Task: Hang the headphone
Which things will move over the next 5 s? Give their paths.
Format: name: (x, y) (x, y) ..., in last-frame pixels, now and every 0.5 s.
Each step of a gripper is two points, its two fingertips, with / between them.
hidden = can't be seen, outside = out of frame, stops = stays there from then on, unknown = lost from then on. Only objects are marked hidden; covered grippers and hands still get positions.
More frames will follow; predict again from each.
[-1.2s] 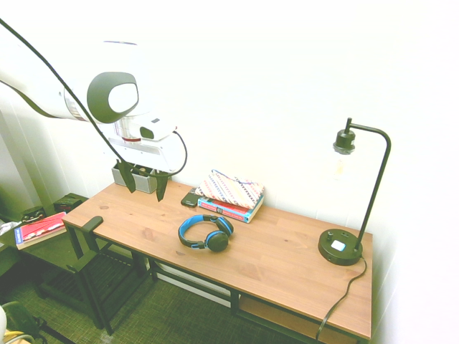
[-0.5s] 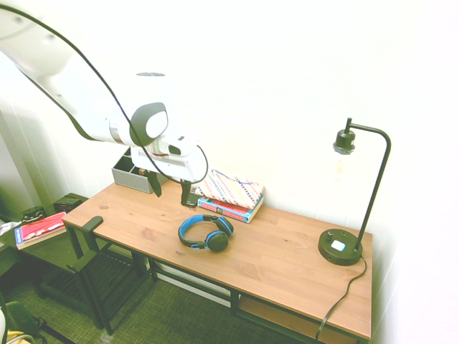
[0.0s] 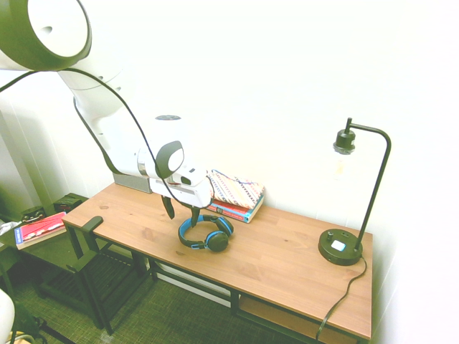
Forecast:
black and blue headphones: (206, 233) (206, 233) (205, 233) (204, 233) (180, 240) (138, 251) (95, 263) (80, 269) (81, 270) (83, 276) (85, 279)
gripper: (194, 225)/(175, 217) (195, 229)/(177, 221) (189, 230)/(180, 225) (186, 226)/(182, 224) (174, 212)/(174, 211) (117, 209)/(116, 209) (52, 239)/(51, 239) (55, 258)/(54, 257) (64, 259)/(63, 258) (68, 257)/(62, 255) (78, 225)/(66, 220)

